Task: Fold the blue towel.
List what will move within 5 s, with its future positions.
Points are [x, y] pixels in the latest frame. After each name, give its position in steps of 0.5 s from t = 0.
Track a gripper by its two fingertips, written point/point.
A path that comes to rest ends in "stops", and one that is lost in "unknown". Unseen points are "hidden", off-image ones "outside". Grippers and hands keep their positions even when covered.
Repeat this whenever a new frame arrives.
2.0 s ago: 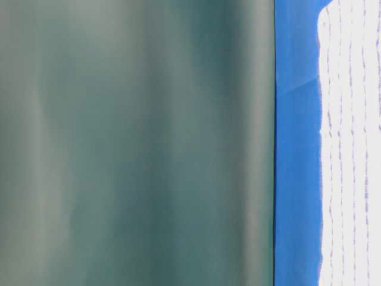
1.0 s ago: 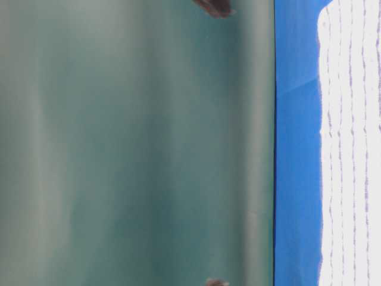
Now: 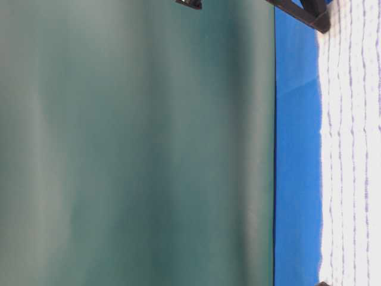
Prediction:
white towel with blue stripes: [351, 143] [350, 142] [344, 143] [334, 144] [332, 139] [351, 126] [372, 128] [376, 140] stops
left gripper: [329, 285]/[324, 283] [321, 283]/[316, 280] [301, 280]/[296, 276] [290, 278]/[284, 274] outside outside outside outside outside outside outside
right gripper: [328, 28]/[324, 32] [318, 26]/[313, 29] [305, 22]/[301, 25] [292, 12]/[287, 16] [279, 2]/[274, 5] outside outside outside outside [280, 0]/[277, 1] [321, 0]/[317, 1]

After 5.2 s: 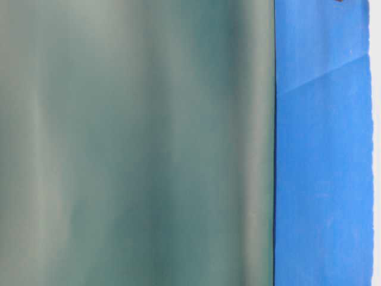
white towel with blue stripes: [376, 140] [375, 137] [369, 136] [346, 139] [328, 119] [310, 99] [315, 88] [325, 79] [334, 79] [337, 107] [343, 127]
left gripper: outside outside outside outside outside [252, 89]/[245, 85] [275, 66]/[266, 61] [302, 37]/[292, 33] [328, 30]/[316, 26] [350, 87]/[339, 82] [372, 117]/[366, 110]
right gripper: [343, 0]/[339, 1] outside outside outside outside [224, 67]/[219, 71] [231, 81]/[226, 85] [239, 99]/[235, 102] [247, 117]/[243, 121] [256, 138]/[252, 142] [270, 156]/[264, 160]

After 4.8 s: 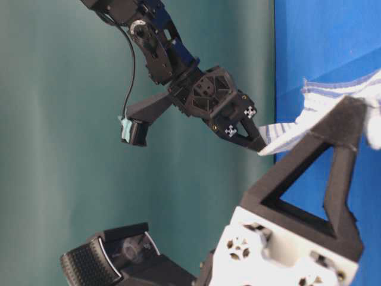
white towel with blue stripes: [339, 116] [348, 142] [348, 142] [348, 142] [348, 142] [348, 142] [348, 142] [348, 142] [344, 141] [340, 141] [334, 142]
left gripper: [364, 103]/[354, 98] [380, 134]/[380, 125] [278, 221]/[247, 228] [228, 202]/[212, 200] [219, 194]/[210, 190] [255, 190]/[247, 188] [286, 182]/[280, 179] [310, 178]/[306, 175] [300, 177]/[295, 173] [288, 175]/[284, 172] [280, 184]/[275, 180]
right gripper: [265, 147]/[261, 151] [276, 167]/[269, 172] [231, 144]/[225, 148] [207, 84]/[200, 89] [212, 67]/[206, 71] [253, 81]/[247, 85] [290, 94]/[285, 98] [311, 104]/[307, 108] [303, 104]/[299, 108] [295, 104]/[291, 108] [293, 98]/[288, 103]

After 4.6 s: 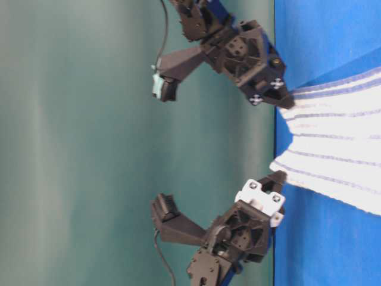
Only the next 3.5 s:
white towel with blue stripes: [339, 141] [333, 142] [327, 143] [328, 143] [363, 138] [370, 138] stops
left gripper: [286, 175]/[282, 172] [278, 187]/[272, 183] [270, 198]/[263, 194] [281, 211]/[274, 206] [363, 224]/[362, 219] [380, 235]/[378, 225] [380, 247]/[373, 229] [272, 274]/[259, 265]
right gripper: [293, 104]/[289, 108] [293, 96]/[288, 101] [293, 88]/[287, 93] [305, 78]/[299, 84] [366, 62]/[359, 69] [380, 54]/[374, 66] [380, 49]/[378, 68] [282, 21]/[274, 51]

